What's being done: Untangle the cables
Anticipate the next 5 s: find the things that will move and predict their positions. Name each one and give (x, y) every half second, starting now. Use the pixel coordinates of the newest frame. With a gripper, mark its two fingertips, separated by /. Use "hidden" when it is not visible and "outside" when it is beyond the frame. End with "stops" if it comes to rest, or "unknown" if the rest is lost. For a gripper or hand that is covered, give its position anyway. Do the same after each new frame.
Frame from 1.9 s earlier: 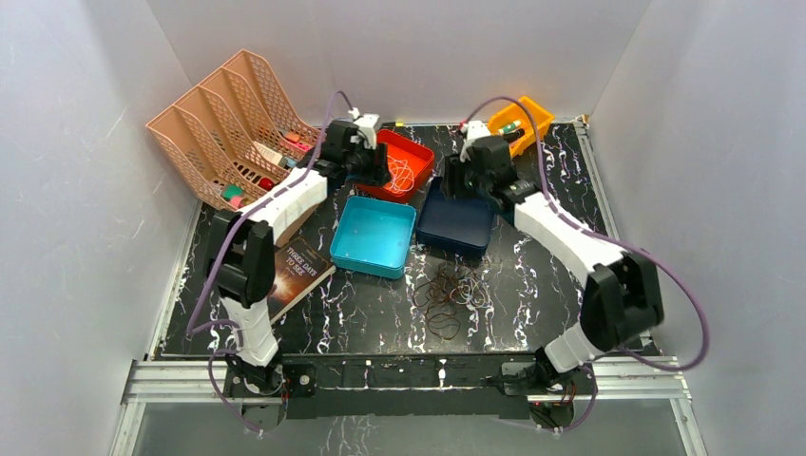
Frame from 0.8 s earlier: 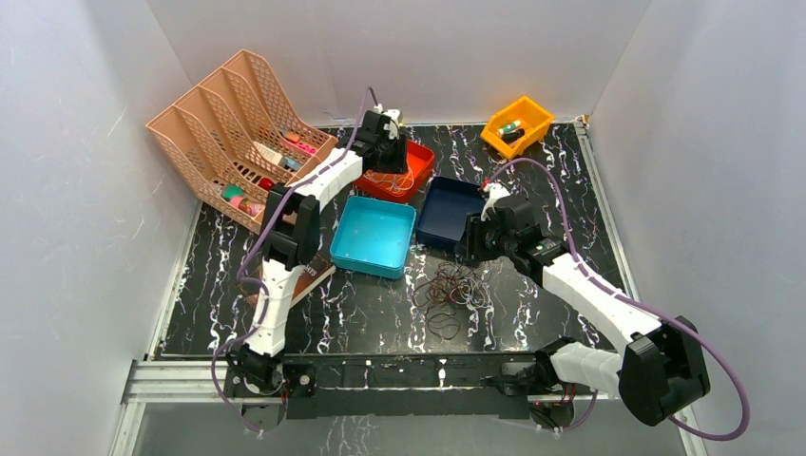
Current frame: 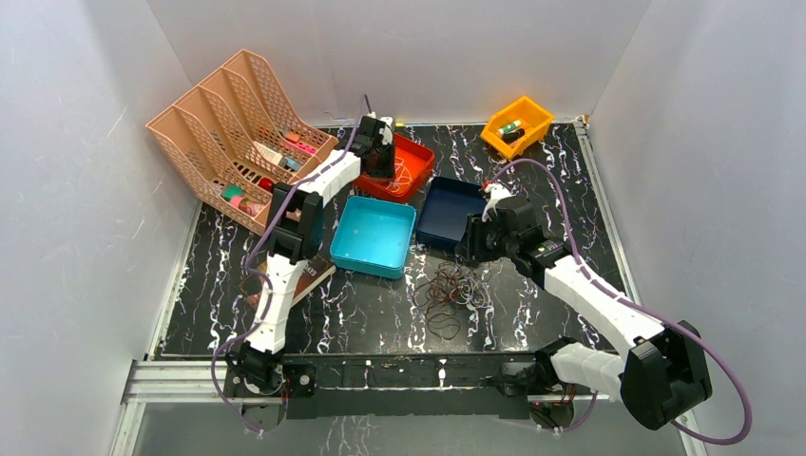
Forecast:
robot's left gripper: (388, 176)/(394, 176) (381, 169)/(396, 169) (379, 145)/(395, 146) (403, 198)/(420, 203) (430, 258)/(446, 267) (439, 278)/(456, 289) (433, 283)/(446, 291) (427, 290)/(432, 293) (416, 293)/(418, 294) (404, 298)/(405, 299) (404, 297)/(405, 297)
robot's right gripper: (456, 248)/(467, 247) (457, 245)/(468, 244) (462, 238)/(475, 237) (473, 253)/(488, 256) (481, 272)/(496, 276) (476, 286)/(489, 291) (470, 281)/(477, 284) (463, 275)/(463, 275) (470, 256)/(483, 259) (484, 269)/(496, 273) (480, 287)/(493, 293)

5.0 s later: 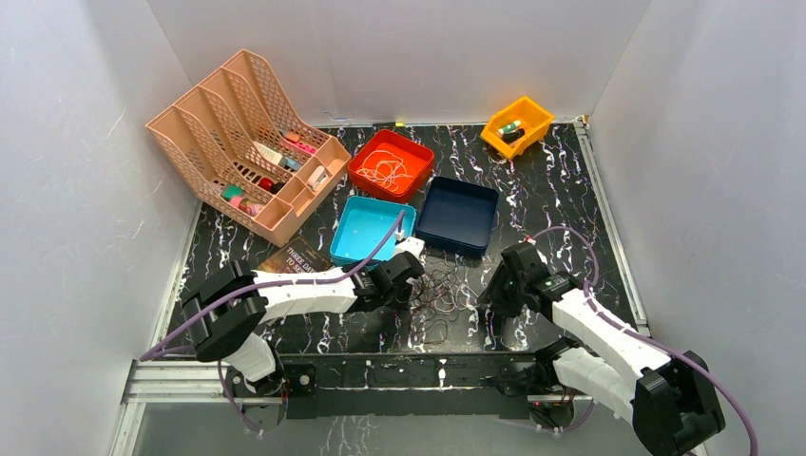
white cable: (455, 296) (455, 296) (457, 295) (490, 259) (526, 222) (582, 183) (667, 159) (643, 177) (548, 147) (488, 172) (471, 183)
robot's left gripper: (404, 297)/(405, 297) (404, 297)/(405, 297) (404, 296)/(406, 297) (404, 296)/(406, 297) (404, 297)/(406, 298) (405, 297)/(407, 298) (407, 298)/(408, 298) (405, 283)/(420, 289) (402, 240)/(434, 258) (428, 203)/(455, 238) (443, 188)/(468, 229)
robot's right gripper: (480, 299)/(491, 307) (475, 301)/(482, 308) (489, 295)/(489, 295) (539, 225)/(539, 225) (588, 173)/(588, 173) (658, 127)/(658, 127) (783, 112)/(783, 112) (698, 93)/(698, 93) (574, 96)/(574, 96) (519, 117)/(519, 117) (492, 131)/(492, 131)

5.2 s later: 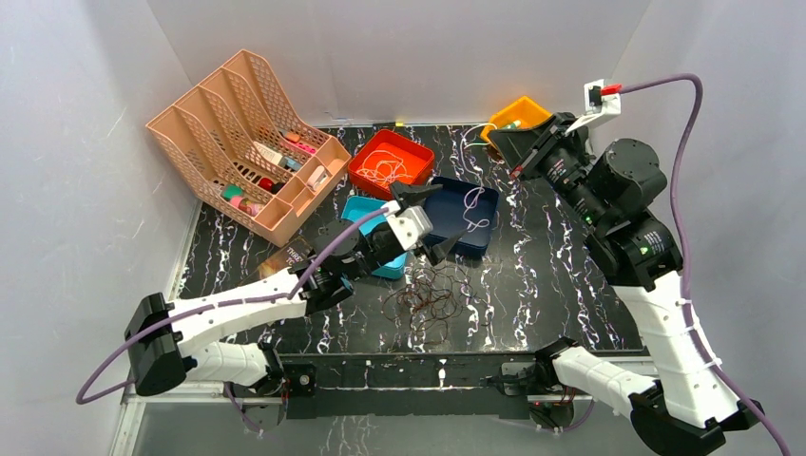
white cable: (475, 184) (464, 179) (467, 187) (438, 190) (408, 178) (401, 160) (389, 163) (388, 166) (389, 170) stops
robot's left gripper: (444, 188)/(469, 229) (466, 200)/(477, 218) (468, 202)/(469, 204) (444, 167)/(446, 168) (423, 136)/(425, 137) (405, 120)/(407, 121) (397, 126)/(399, 126) (397, 136)/(399, 136) (394, 166)/(395, 167) (393, 166)/(395, 167) (388, 170)/(399, 173)
robot's right gripper: (492, 131)/(492, 131) (494, 130)/(494, 130) (494, 137)/(494, 137) (495, 163)/(497, 163) (491, 189)/(504, 191) (491, 212)/(504, 213) (492, 214)/(505, 215) (491, 217)/(505, 219) (490, 219)/(504, 221) stops

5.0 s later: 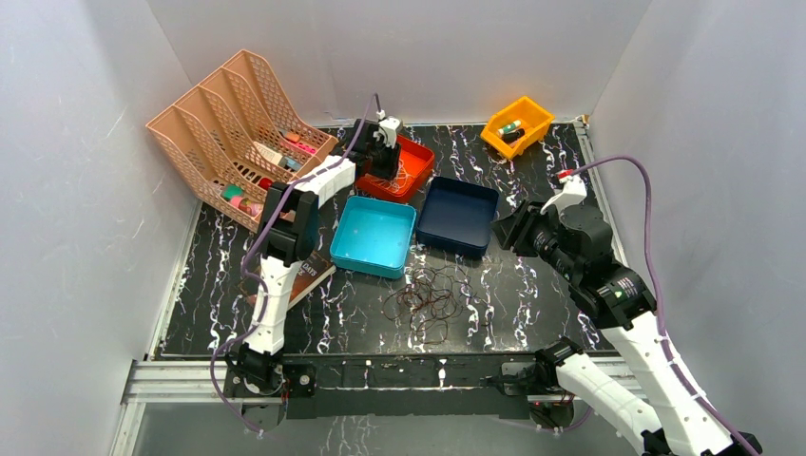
black cable: (443, 290) (443, 290) (443, 290) (443, 290) (443, 290) (443, 290) (443, 290) (443, 289) (443, 275) (462, 245) (467, 236)
brown cable: (424, 306) (424, 306) (424, 306) (424, 306) (424, 306) (424, 306) (424, 306) (424, 306) (426, 301) (452, 286) (460, 279)
robot's left gripper: (389, 171)/(397, 173) (384, 148)/(401, 155) (352, 134)/(386, 141) (312, 219)/(350, 222) (327, 245)/(362, 246) (358, 255)/(393, 259) (359, 253)/(394, 257) (360, 252)/(395, 255) (364, 239)/(397, 247) (386, 235)/(413, 251) (422, 252)/(445, 282)
robot's right gripper: (492, 223)/(506, 225) (491, 224)/(505, 225) (490, 228)/(503, 230) (477, 245)/(493, 246) (465, 268)/(482, 269) (461, 280)/(476, 284) (456, 290)/(472, 294) (465, 284)/(465, 284) (473, 241)/(473, 241) (487, 207)/(487, 207) (483, 206)/(483, 206)

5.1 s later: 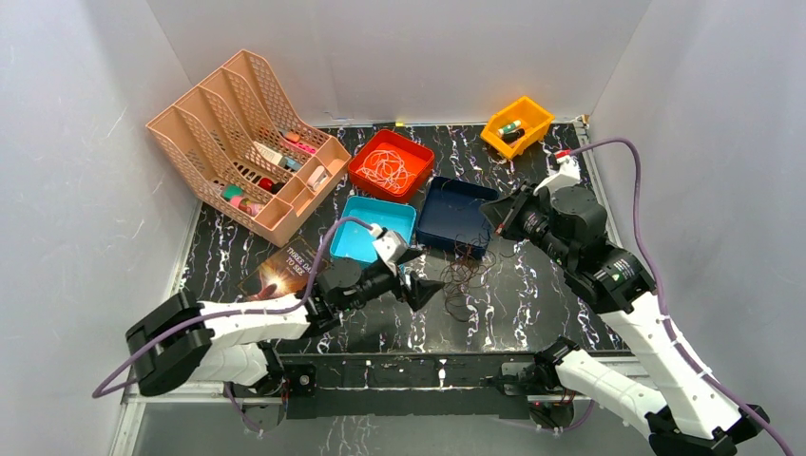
black cable: (467, 236) (467, 234) (468, 231) (486, 211) (528, 173) (543, 170) (522, 181) (506, 184) (506, 183) (505, 181) (514, 172)
robot's left gripper: (421, 252)/(445, 281) (450, 251)/(475, 281) (462, 248)/(471, 256) (452, 255)/(453, 256) (427, 271)/(428, 272) (405, 278)/(406, 279) (393, 257)/(420, 279) (440, 241)/(467, 275) (478, 224)/(504, 261) (492, 232)/(510, 256) (475, 258)/(477, 259)
robot's right gripper: (483, 206)/(483, 206) (479, 201)/(479, 201) (480, 200)/(480, 200) (510, 181)/(510, 181) (575, 157)/(575, 157) (591, 153)/(591, 153) (534, 168)/(534, 168) (525, 160)/(525, 160) (522, 160)/(522, 160) (519, 159)/(519, 159) (530, 158)/(530, 158)

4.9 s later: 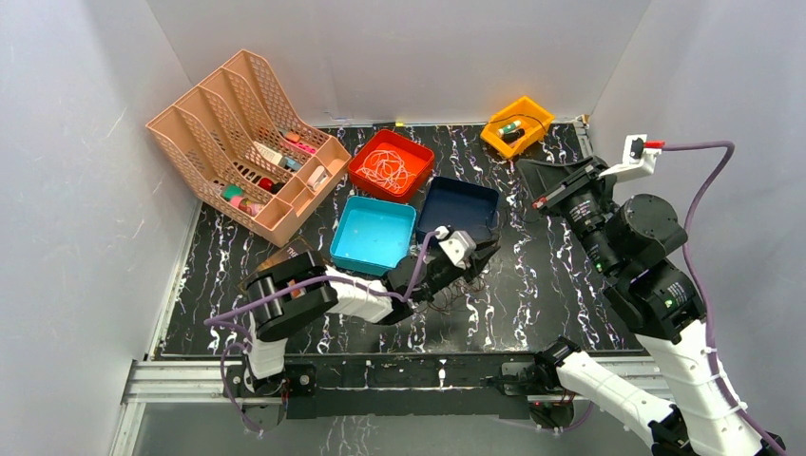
black cable: (505, 181) (539, 145) (510, 169) (459, 211) (441, 210) (402, 217) (383, 226) (375, 237) (372, 242) (368, 240) (364, 238)
brown cable: (456, 278) (451, 287) (445, 294) (439, 299) stops
robot's left gripper: (497, 242)/(501, 246) (458, 267)/(459, 269) (434, 282)/(438, 286) (399, 277)/(428, 302) (360, 252)/(395, 266) (313, 231)/(353, 237) (300, 237)/(341, 242) (300, 239)/(341, 243) (297, 240)/(338, 244) (300, 242)/(341, 244) (322, 242)/(361, 247)
robot's right gripper: (519, 160)/(519, 160) (550, 151)/(550, 151) (540, 151)/(540, 151) (480, 184)/(480, 184) (453, 183)/(453, 183) (397, 186)/(397, 186) (383, 203)/(383, 203) (368, 228)/(368, 228) (359, 246)/(360, 244) (367, 226)/(377, 210) (405, 238)/(423, 226)

